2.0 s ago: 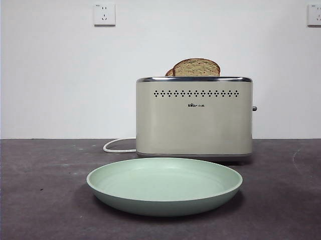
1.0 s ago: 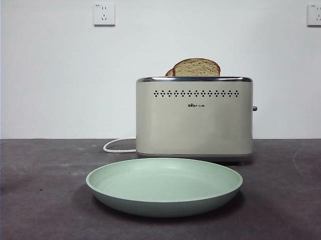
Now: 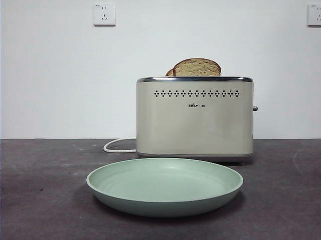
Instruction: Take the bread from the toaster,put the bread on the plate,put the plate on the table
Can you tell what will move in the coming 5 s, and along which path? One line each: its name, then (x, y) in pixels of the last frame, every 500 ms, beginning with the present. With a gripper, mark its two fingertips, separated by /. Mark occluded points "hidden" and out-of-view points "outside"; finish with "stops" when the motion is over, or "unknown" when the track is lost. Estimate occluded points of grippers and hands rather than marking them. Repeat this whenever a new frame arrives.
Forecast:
slice of bread: (196, 85) (196, 85) (196, 85) (196, 85) (196, 85) (196, 85) (196, 85) (196, 85) (197, 85) (198, 83) (198, 63)
left gripper: outside outside outside outside (94, 1)/(110, 0) (140, 17)/(161, 3) (167, 44)/(191, 35) (175, 63)/(197, 61) (185, 68)/(190, 69) (184, 67)/(187, 67) (183, 46)/(186, 46)

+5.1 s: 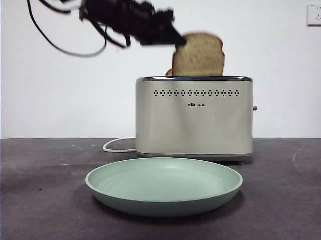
slice of bread: (198, 60) (187, 15) hidden hidden (83, 6) (53, 10) (51, 6) (58, 2) hidden (141, 26) (150, 56)
pale green plate: (165, 187) (165, 187) (165, 187) (165, 187) (165, 187) (165, 187) (165, 181) (166, 164) (159, 71) (132, 46) (137, 69)
left gripper: (183, 43)/(186, 43) outside outside outside outside outside outside outside outside outside (92, 48)/(105, 31)
right gripper: outside outside (302, 20)/(320, 52) (265, 60)/(306, 91) (231, 116)/(274, 140) (212, 167)/(243, 180) (219, 171)/(238, 176) (223, 154)/(227, 155) (223, 76)/(227, 78) (212, 53)/(217, 55) (213, 58)/(218, 60)

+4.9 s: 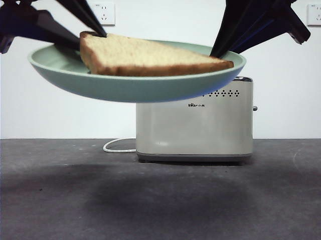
slice of bread: (150, 56) (150, 54) (196, 76) (216, 154) (212, 185) stops
pale green plate: (137, 71) (138, 61) (192, 82) (213, 157) (208, 188) (207, 190) stops
left gripper: (93, 50)/(106, 35) (89, 32)/(98, 0) outside outside outside outside outside outside outside outside outside
right gripper: (212, 58)/(218, 61) (218, 58)/(224, 60) (253, 74)/(258, 75) (266, 141)/(270, 142) (259, 175)/(264, 176) (253, 178)/(271, 182) (261, 120)/(297, 137) (292, 20)/(320, 50) outside outside outside

